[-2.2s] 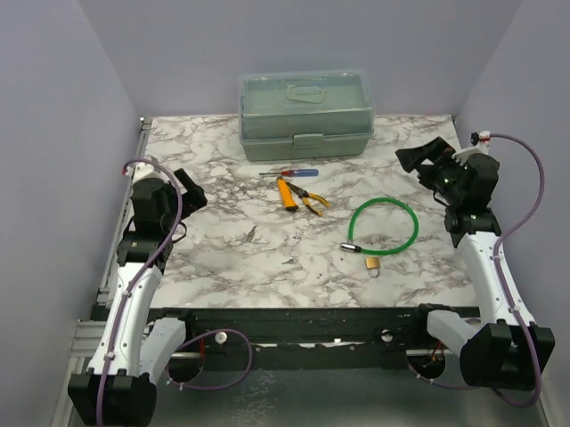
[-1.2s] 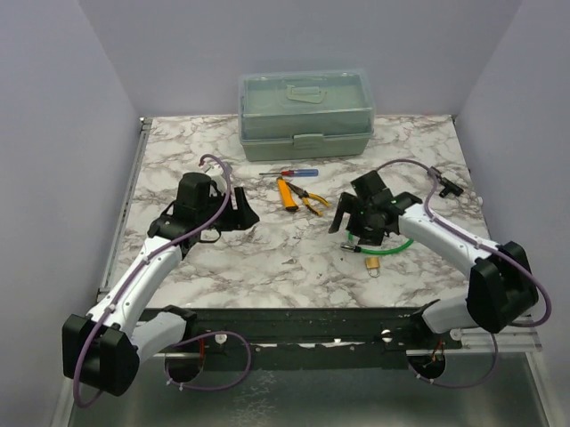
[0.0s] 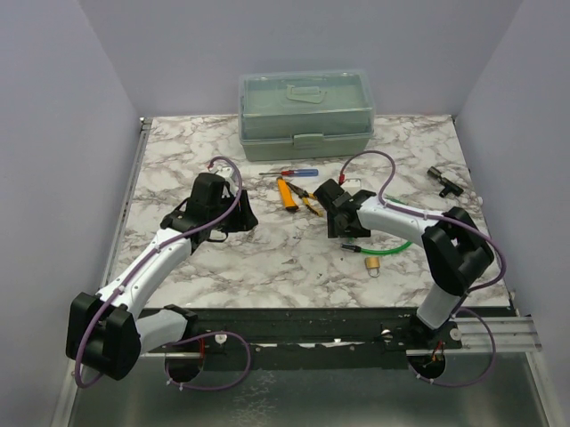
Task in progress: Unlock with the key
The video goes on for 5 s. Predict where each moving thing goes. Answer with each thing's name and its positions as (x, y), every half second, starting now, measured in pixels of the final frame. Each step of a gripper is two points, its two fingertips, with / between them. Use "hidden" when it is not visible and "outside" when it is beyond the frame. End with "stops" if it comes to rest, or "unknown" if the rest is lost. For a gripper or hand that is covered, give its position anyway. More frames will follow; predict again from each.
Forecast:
small keys on a ring: (251, 234) (251, 234) (251, 234) (252, 234) (256, 230) (270, 227) (298, 242) (298, 249) stops
robot's left gripper: (243, 222)/(257, 221) (233, 220)/(251, 219) (245, 224)/(262, 226) (248, 232)/(258, 234) (255, 230)/(255, 230) (275, 217)/(275, 217) (295, 239)/(295, 239) (297, 244)/(297, 244) (298, 244)/(298, 244) (298, 245)/(298, 245) (296, 236)/(299, 249)
robot's right gripper: (340, 233)/(362, 233) (337, 230)/(362, 230) (335, 229)/(362, 229) (329, 236)/(354, 234) (326, 237)/(351, 235) (316, 225)/(337, 224) (306, 225)/(313, 216) (303, 241)/(303, 232) (301, 244)/(301, 239) stops

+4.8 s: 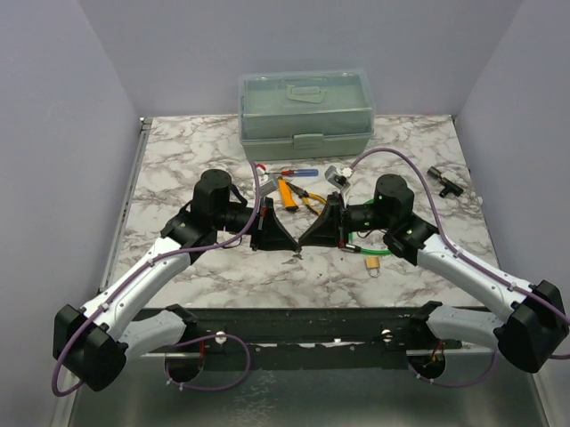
small keys on a ring: (297, 252) (299, 242) (297, 231) (297, 230) (297, 229) (295, 234) (295, 234) (296, 232) (295, 230) (288, 221) (267, 226)
robot's left gripper: (298, 246)/(298, 246) (290, 225)/(296, 243) (290, 218)/(293, 229) (292, 216)/(294, 227) (297, 216)/(298, 228) (301, 218)/(302, 226) (299, 219)/(299, 227) (299, 222)/(299, 225) (299, 221)/(299, 221) (291, 213)/(291, 213) (269, 219)/(269, 219)
robot's right gripper: (299, 242)/(299, 242) (303, 231)/(303, 231) (301, 220)/(301, 220) (301, 216)/(301, 216) (299, 216)/(299, 216) (299, 216)/(299, 216) (299, 218)/(299, 218) (300, 218)/(300, 218) (299, 218)/(299, 215) (312, 199)/(329, 198) (334, 223)/(363, 236)

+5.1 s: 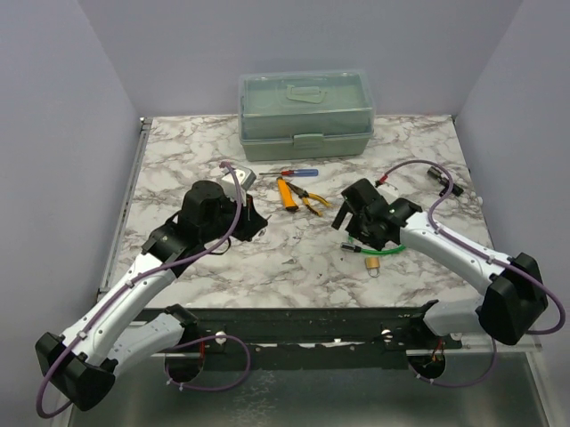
small keys on a ring: (264, 228) (259, 231) (257, 231) (257, 231) (261, 234) (271, 240) (292, 240) hidden hidden hidden hidden
green cable lock: (382, 227) (382, 227) (381, 227) (374, 224) (360, 219) (346, 211) (331, 217) stops
robot's left gripper: (267, 222)/(267, 222) (262, 226)/(262, 226) (261, 226)/(261, 226) (260, 225)/(260, 225) (265, 228)/(265, 228) (276, 235)/(276, 235) (290, 233)/(290, 233) (296, 235)/(296, 235) (295, 235)/(295, 235) (301, 236)/(301, 236) (300, 233)/(300, 233)
robot's right gripper: (339, 226)/(366, 241) (359, 237)/(373, 261) (357, 244)/(364, 262) (357, 249)/(359, 253) (368, 249)/(370, 253) (368, 233)/(370, 237) (359, 214)/(359, 214) (349, 218)/(368, 235) (322, 206)/(333, 217) (298, 219)/(306, 228) (298, 228)/(298, 229)

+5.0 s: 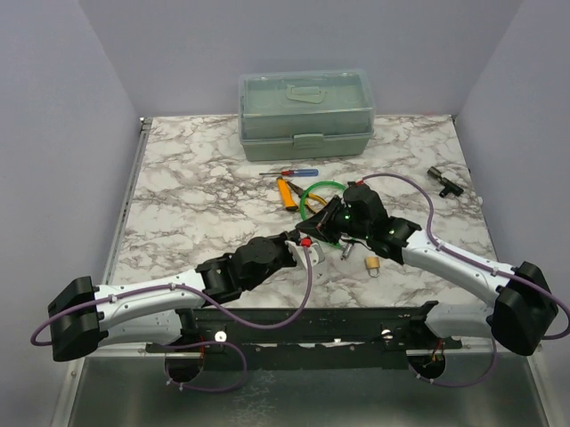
small keys on a ring: hidden hidden (300, 223) (313, 220) (316, 230) (317, 235) (315, 241) (315, 235) stops
robot's left gripper: (300, 233)/(300, 233) (297, 229)/(302, 238) (297, 227)/(306, 245) (295, 220)/(305, 244) (311, 229)/(312, 243) (312, 227)/(314, 240) (311, 222)/(314, 234) (313, 229)/(314, 234) (313, 229)/(314, 236) (312, 225)/(315, 235) (311, 223)/(314, 229)
robot's right gripper: (298, 228)/(298, 228) (297, 225)/(297, 225) (303, 214)/(303, 214) (319, 206)/(319, 206) (317, 219)/(317, 219) (316, 223)/(316, 223) (315, 226)/(315, 226) (313, 221)/(313, 221) stops

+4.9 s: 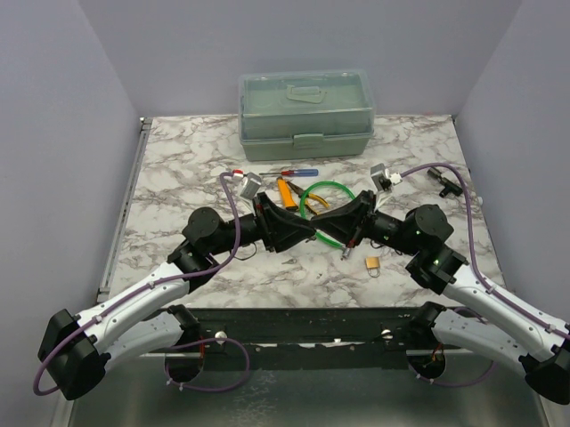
small keys on a ring: (313, 235) (312, 233) (312, 233) (312, 235) (304, 230) (293, 231) (289, 241) (288, 252) (288, 252) (289, 251) (297, 244)
green cable lock: (330, 217) (330, 217) (330, 217) (330, 217) (330, 217) (330, 217) (330, 217) (330, 217) (329, 215) (326, 211) (327, 204)
robot's left gripper: (310, 222)/(314, 230) (312, 223)/(315, 228) (312, 224)/(314, 228) (314, 229)/(314, 229) (305, 229)/(305, 229) (289, 230)/(289, 230) (285, 241)/(285, 241) (288, 247)/(288, 247) (287, 246)/(287, 246) (288, 245)/(288, 245) (298, 238)/(298, 238)
robot's right gripper: (311, 218)/(311, 218) (311, 216)/(311, 216) (310, 216)/(310, 216) (312, 218)/(312, 218) (315, 208)/(331, 202) (334, 220)/(362, 234) (345, 230)/(368, 247) (338, 236)/(355, 247) (347, 245)/(348, 245) (348, 236)/(349, 237) (345, 232)/(347, 234)

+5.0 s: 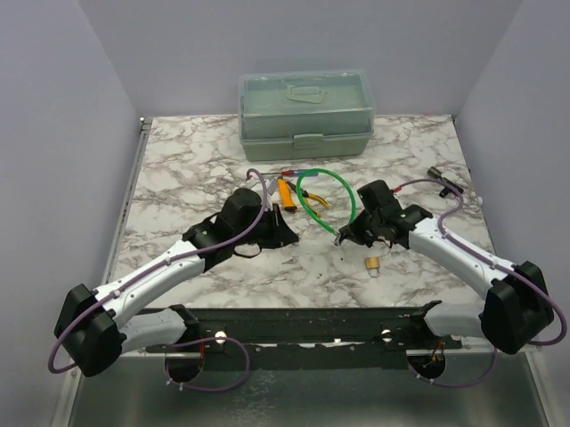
small keys on a ring: (297, 244) (332, 254) (335, 251) (338, 249) (337, 252) (338, 254) (339, 255) (339, 258) (340, 259) (334, 259) (314, 257)
green cable lock: (327, 204) (341, 193) (348, 203) (351, 207) (349, 207) (347, 209) (345, 210) (342, 210) (337, 214) (330, 219) (330, 220)
robot's left gripper: (297, 238)/(297, 238) (329, 252)/(329, 252) (333, 249)/(333, 249) (336, 247)/(336, 247) (334, 251)/(334, 251) (336, 252)/(336, 252) (337, 254)/(337, 254) (337, 256)/(337, 256) (337, 257)/(337, 257) (335, 257)/(335, 257) (312, 251)/(312, 251)
robot's right gripper: (345, 232)/(347, 234) (353, 227)/(354, 229) (357, 236)/(358, 239) (358, 237)/(359, 239) (357, 235)/(358, 238) (356, 236)/(357, 238) (356, 237)/(357, 239) (355, 235)/(356, 238) (354, 234)/(355, 237) (353, 231)/(353, 231) (339, 228)/(353, 249)

